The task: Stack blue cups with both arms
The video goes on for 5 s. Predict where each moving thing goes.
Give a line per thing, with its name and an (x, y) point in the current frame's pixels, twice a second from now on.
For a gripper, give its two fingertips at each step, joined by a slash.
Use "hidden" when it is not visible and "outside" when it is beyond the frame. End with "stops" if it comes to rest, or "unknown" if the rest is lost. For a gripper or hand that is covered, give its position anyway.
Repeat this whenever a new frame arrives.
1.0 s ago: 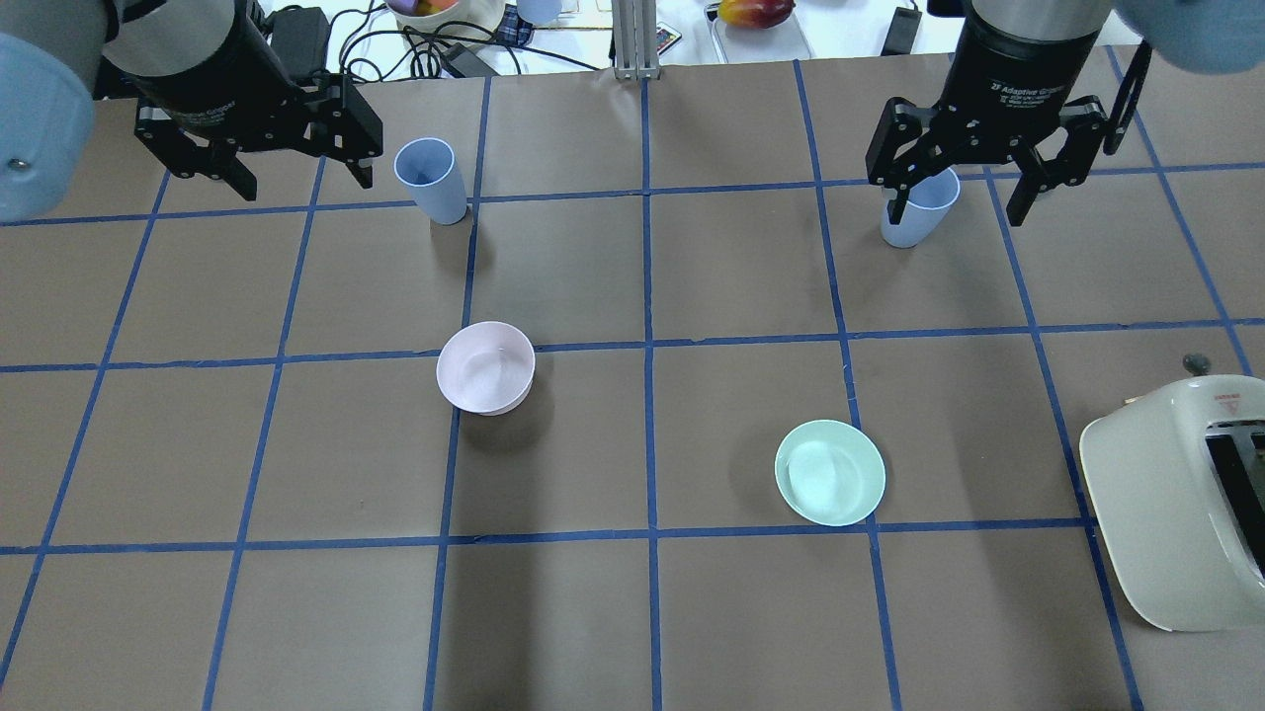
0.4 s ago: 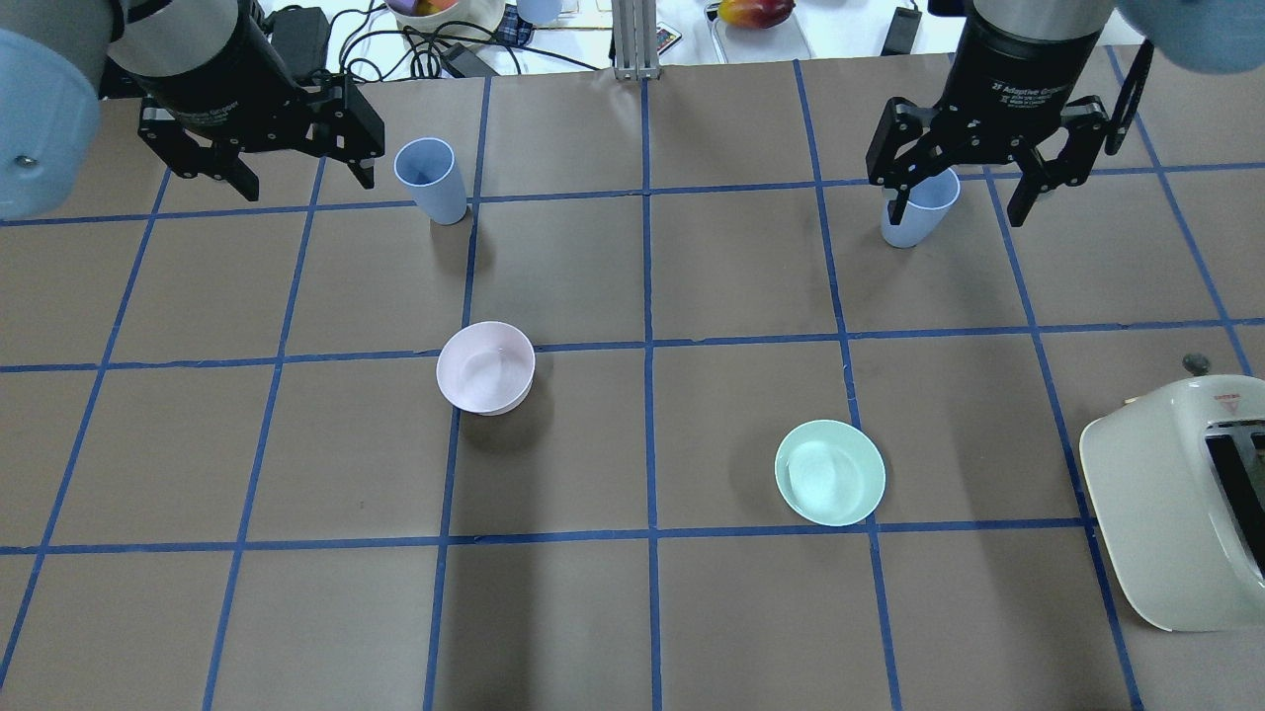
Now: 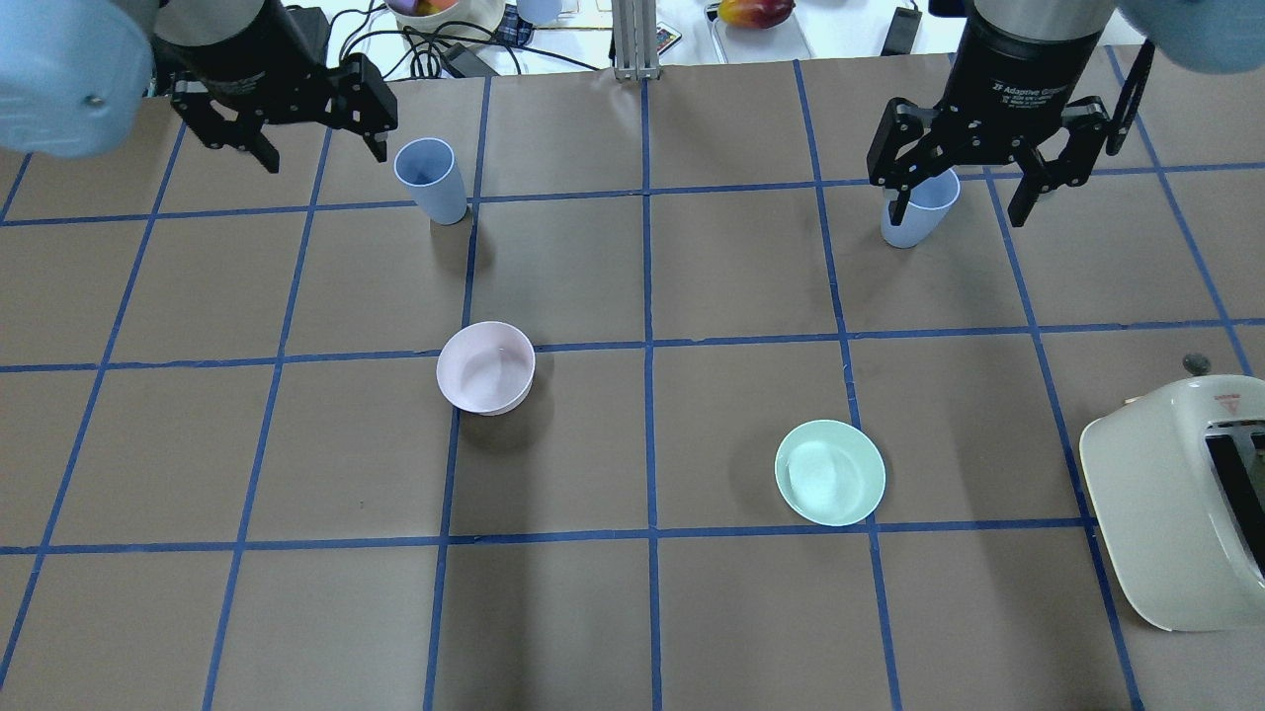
blue cup: (431, 180) (431, 180) (431, 180) (429, 182) (531, 186) (641, 239) (653, 258) stops
blue cup: (919, 201) (919, 201) (919, 201) (919, 201) (919, 201) (919, 201) (919, 201) (921, 200) (923, 198) (890, 186) (768, 192)
robot's left gripper: (302, 150)/(393, 140) (372, 109)/(444, 107) (406, 154)/(466, 152) (444, 173)/(452, 173) (558, 172)/(562, 172) (679, 242)/(682, 242) (659, 254)/(689, 255) (579, 164)/(660, 160) (391, 149)/(495, 140) (337, 261)/(442, 252) (304, 251)/(408, 241)
robot's right gripper: (898, 218)/(1008, 220) (899, 218)/(1008, 219) (905, 201)/(1012, 205) (926, 152)/(1025, 158) (950, 140)/(1036, 138) (926, 160)/(1001, 156) (921, 168)/(992, 164) (919, 183)/(988, 179) (946, 193)/(959, 192) (933, 172)/(936, 173) (793, 178)/(797, 179)

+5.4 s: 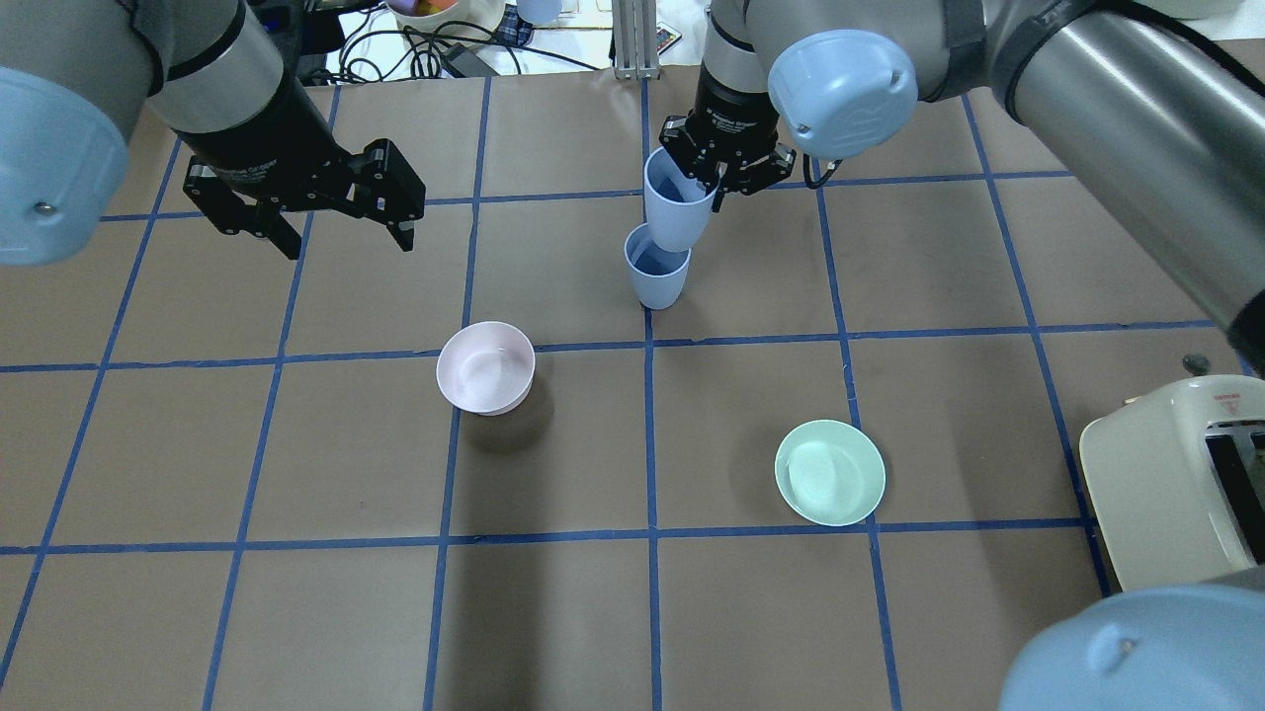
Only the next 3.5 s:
blue cup: (678, 198) (667, 213) (658, 230) (658, 241) stops
robot's right gripper: (715, 203)/(719, 204) (691, 222)/(695, 223) (684, 217)/(692, 220) (664, 182)/(725, 202) (739, 168)/(824, 184) (845, 205)/(945, 208) (878, 244)/(986, 245) (876, 248)/(984, 249)

